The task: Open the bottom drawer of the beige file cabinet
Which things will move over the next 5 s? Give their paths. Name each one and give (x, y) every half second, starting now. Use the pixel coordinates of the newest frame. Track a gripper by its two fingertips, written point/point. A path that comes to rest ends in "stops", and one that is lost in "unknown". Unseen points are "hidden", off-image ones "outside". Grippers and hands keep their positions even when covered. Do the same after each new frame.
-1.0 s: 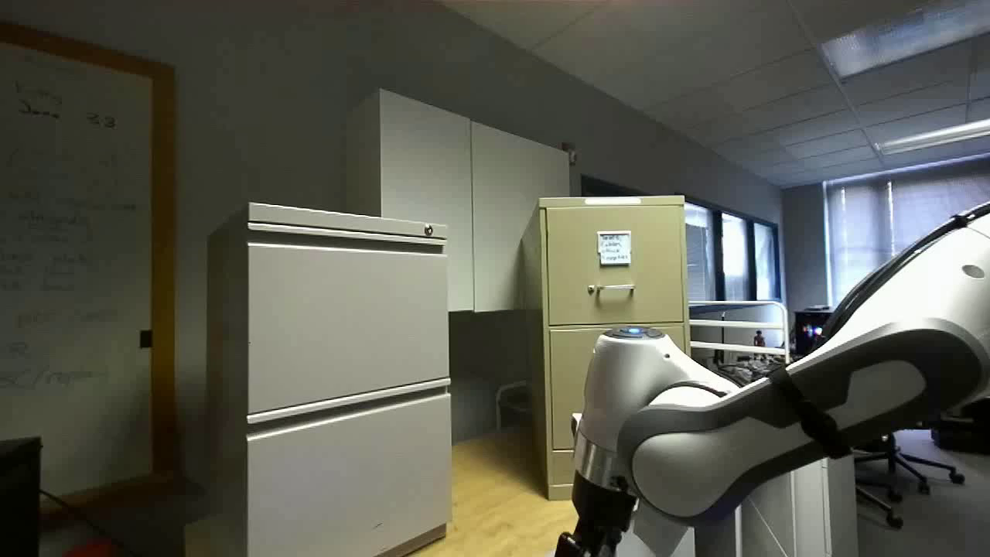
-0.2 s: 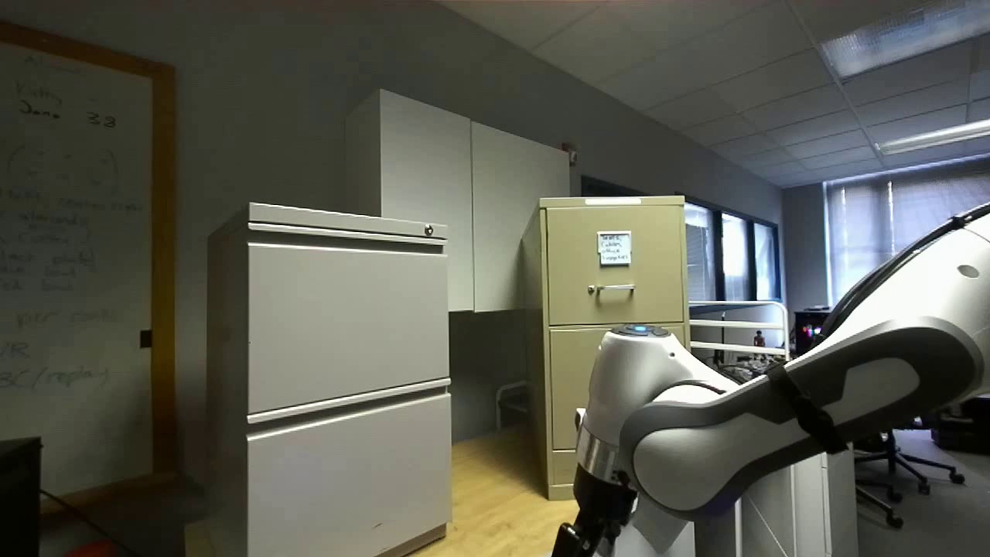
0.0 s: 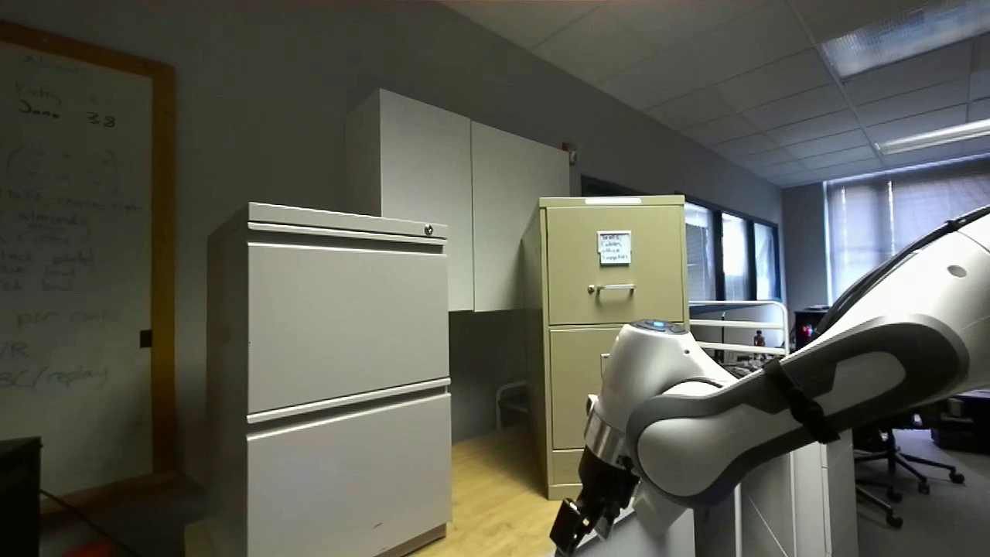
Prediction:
gripper: (603, 530)/outside (626, 477)/(590, 485) (662, 451)/(626, 440) (683, 426)/(654, 403) (671, 398)/(649, 373) (643, 395)/(623, 371) (638, 417)/(619, 393) (642, 436)/(622, 411) (641, 434)/(622, 408) (624, 427)/(616, 414) (618, 417)/(617, 415)

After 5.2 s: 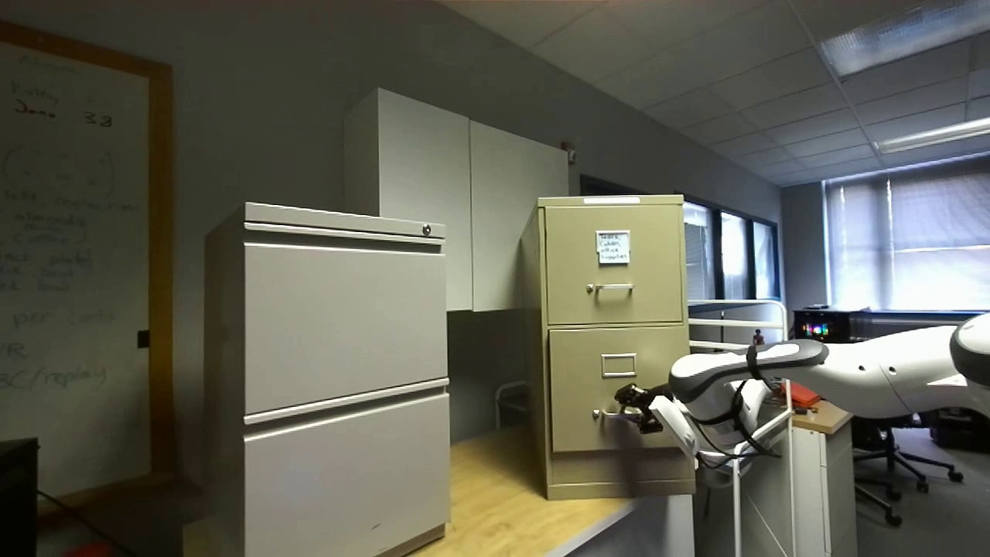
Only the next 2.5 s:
beige file cabinet drawer: (620, 388) (629, 398) (638, 409) (646, 417) stops
gripper: (618, 418)/(618, 417) (626, 427)/(626, 427) (639, 443)/(639, 443) (654, 459)/(654, 459) (660, 465)/(649, 460) (676, 470)/(645, 459)

